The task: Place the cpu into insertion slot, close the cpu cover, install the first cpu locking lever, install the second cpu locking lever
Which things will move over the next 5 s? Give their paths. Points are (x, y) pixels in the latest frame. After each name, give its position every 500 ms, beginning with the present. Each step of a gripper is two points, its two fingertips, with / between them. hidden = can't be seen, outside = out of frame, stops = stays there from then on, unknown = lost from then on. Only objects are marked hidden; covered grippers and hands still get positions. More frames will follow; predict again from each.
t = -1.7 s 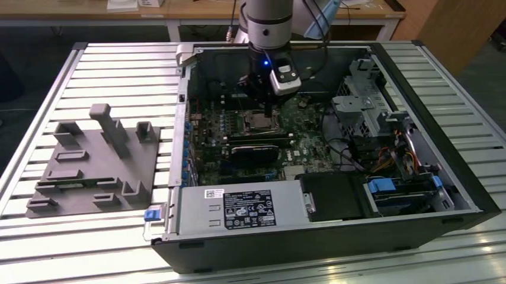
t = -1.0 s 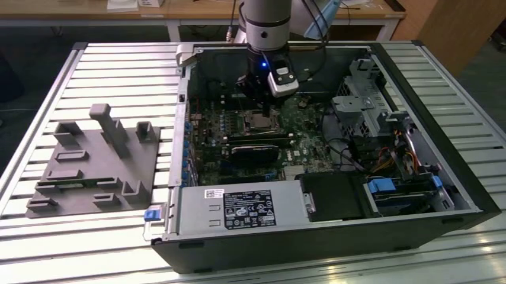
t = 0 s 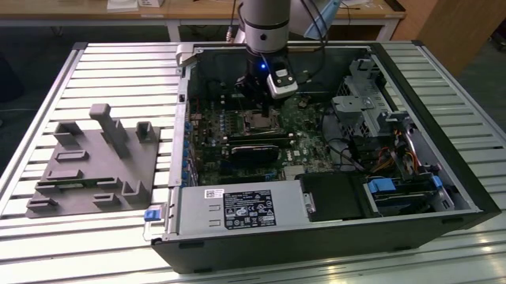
gripper: (267, 119)/(266, 119) (266, 120)/(265, 120) (263, 120)/(263, 120) (260, 121)/(260, 121) (257, 121)/(257, 121) (256, 122)/(255, 122) (253, 123)/(253, 122) (250, 123)/(250, 123) stops

